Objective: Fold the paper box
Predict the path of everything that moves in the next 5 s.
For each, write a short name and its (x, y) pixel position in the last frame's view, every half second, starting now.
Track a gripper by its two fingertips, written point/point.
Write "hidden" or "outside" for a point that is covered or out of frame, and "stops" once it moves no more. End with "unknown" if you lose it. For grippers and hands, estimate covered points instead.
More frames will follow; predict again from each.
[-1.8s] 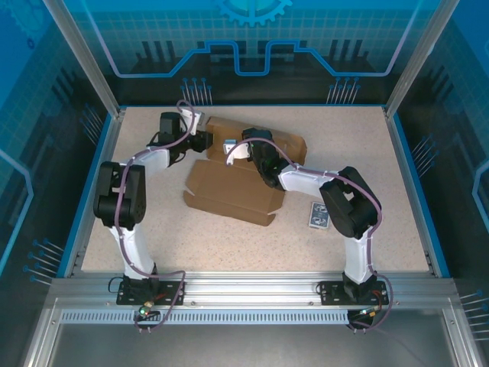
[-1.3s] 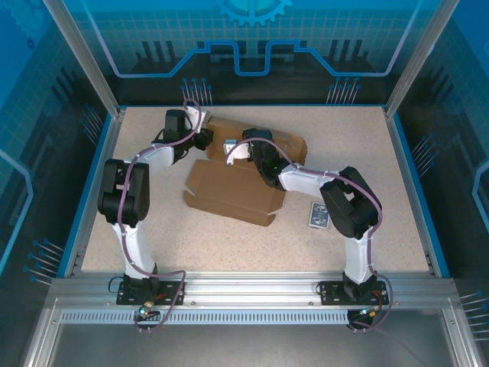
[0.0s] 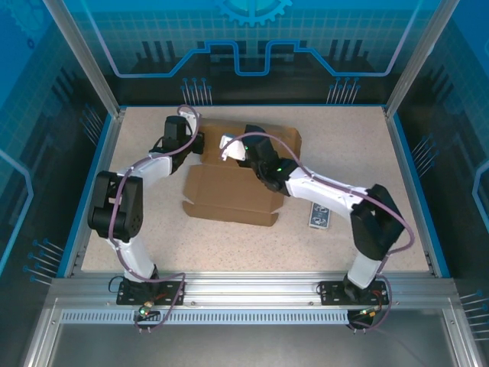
robot's right gripper: (243, 146)/(248, 130) (269, 130)/(289, 118) (263, 133)/(285, 127) (255, 134)/(275, 133) (263, 139)/(282, 137) (263, 165)/(283, 159) (263, 172)/(283, 169) (270, 170)/(291, 168) (266, 167)/(286, 165) (260, 166)/(276, 164) (258, 171)/(272, 169)

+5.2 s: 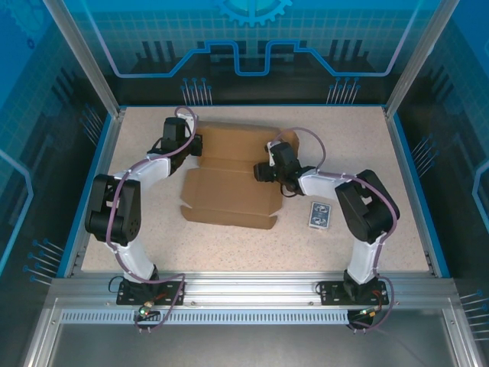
robot's right gripper: (258, 169)/(273, 166) (264, 164)/(282, 159) (291, 146)/(308, 142) (296, 147)/(307, 145) (296, 149)/(298, 149) (288, 154)/(289, 154) (272, 153)/(277, 152) (270, 154)/(281, 151) (288, 151)/(300, 147) (308, 149)/(321, 147) (284, 151)/(296, 149)

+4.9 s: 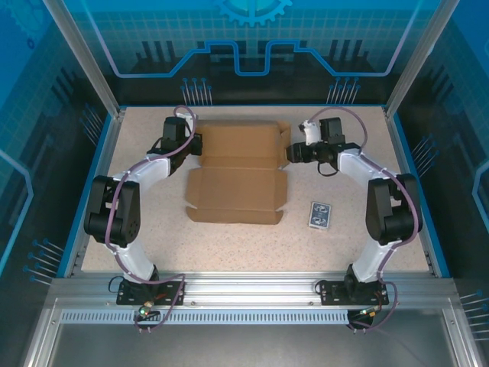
brown cardboard box: (239, 171) (238, 171) (238, 171) (239, 170) (239, 170) (241, 170) (242, 171) (240, 174) (239, 179) (238, 186) (232, 198)
robot's left gripper: (196, 138)/(197, 138) (196, 138)/(197, 138) (197, 138)/(198, 138) (197, 138)/(197, 138) (197, 138)/(197, 138) (197, 138)/(198, 138) (199, 139)/(200, 139) (198, 141)/(199, 141) (196, 143)/(197, 143) (199, 148)/(200, 148) (201, 155)/(201, 155)
robot's right gripper: (287, 153)/(299, 151) (277, 152)/(287, 148) (273, 148)/(281, 144) (272, 146)/(279, 143) (275, 143)/(280, 141) (279, 141)/(281, 141) (281, 142)/(284, 141) (271, 147)/(286, 143) (274, 145)/(293, 140) (278, 150)/(297, 143) (272, 149)/(291, 141)

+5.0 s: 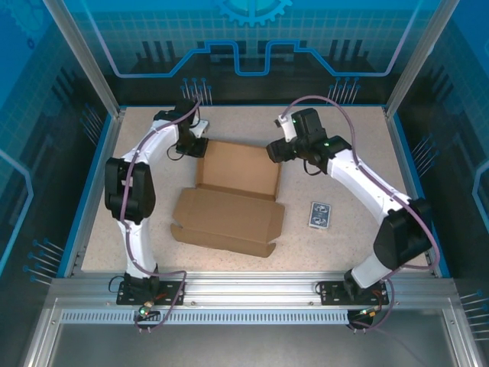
brown cardboard box: (232, 198) (233, 197) (233, 194) (237, 179) (244, 161) (235, 159) (228, 158) stops
blue deck of playing cards: (320, 216) (320, 216) (320, 216) (320, 216) (320, 216) (320, 216) (320, 216) (320, 216) (320, 215) (309, 206) (272, 175)
robot's left gripper: (201, 155)/(201, 155) (206, 155)/(206, 155) (207, 158)/(214, 159) (207, 144)/(220, 146) (185, 119)/(200, 119) (171, 119)/(188, 116) (205, 135)/(219, 134) (226, 157)/(238, 156) (231, 160)/(243, 159) (232, 163)/(243, 162) (214, 153)/(226, 153)
robot's right gripper: (272, 149)/(290, 141) (256, 154)/(271, 144) (257, 156)/(265, 150) (268, 155)/(272, 153) (293, 172)/(298, 171) (269, 191)/(281, 189) (282, 186)/(299, 184) (310, 210)/(334, 211) (310, 217)/(331, 220) (305, 211)/(322, 211) (260, 175)/(278, 173)

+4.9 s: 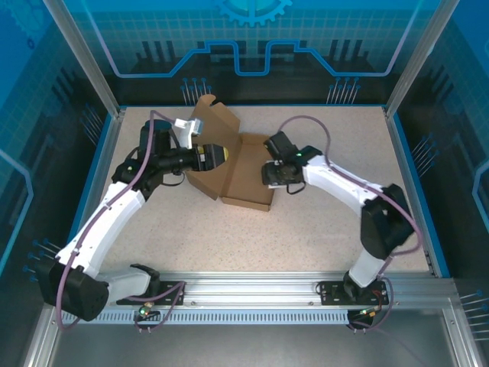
blue deck of playing cards: (276, 176) (254, 171) (253, 176) (252, 176) (252, 176) (252, 176) (252, 176) (245, 183) (238, 189) (231, 195) (228, 197)
robot's right gripper: (269, 177)/(287, 176) (247, 174)/(264, 172) (246, 171)/(265, 168) (260, 150)/(280, 147) (261, 141)/(280, 138) (259, 139)/(277, 132) (260, 142)/(276, 132) (263, 146)/(275, 136) (268, 160)/(278, 152) (264, 191)/(274, 184) (265, 179)/(271, 176)

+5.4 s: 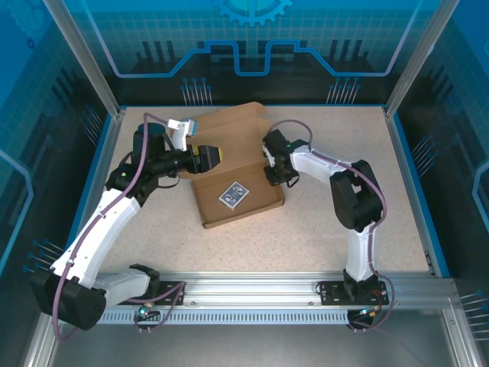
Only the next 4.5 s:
brown cardboard box: (228, 164) (256, 161) (257, 161) (257, 161) (257, 161) (255, 161) (256, 161) (260, 159) (260, 151) (260, 144)
blue deck of playing cards: (234, 195) (258, 192) (259, 192) (259, 192) (259, 192) (257, 193) (258, 192) (261, 191) (260, 182) (258, 174)
robot's left gripper: (208, 151)/(222, 152) (207, 153)/(221, 153) (194, 156)/(215, 151) (186, 149)/(203, 142) (200, 143)/(209, 141) (205, 145)/(209, 145) (206, 142)/(209, 142) (212, 138)/(212, 138) (217, 129)/(217, 129) (217, 126)/(217, 126)
robot's right gripper: (274, 181)/(279, 179) (299, 179)/(307, 177) (304, 142)/(324, 139) (292, 131)/(307, 127) (295, 127)/(300, 125) (295, 128)/(297, 128) (297, 129)/(298, 129) (299, 129)/(299, 129) (301, 123)/(301, 123) (298, 116)/(298, 116)

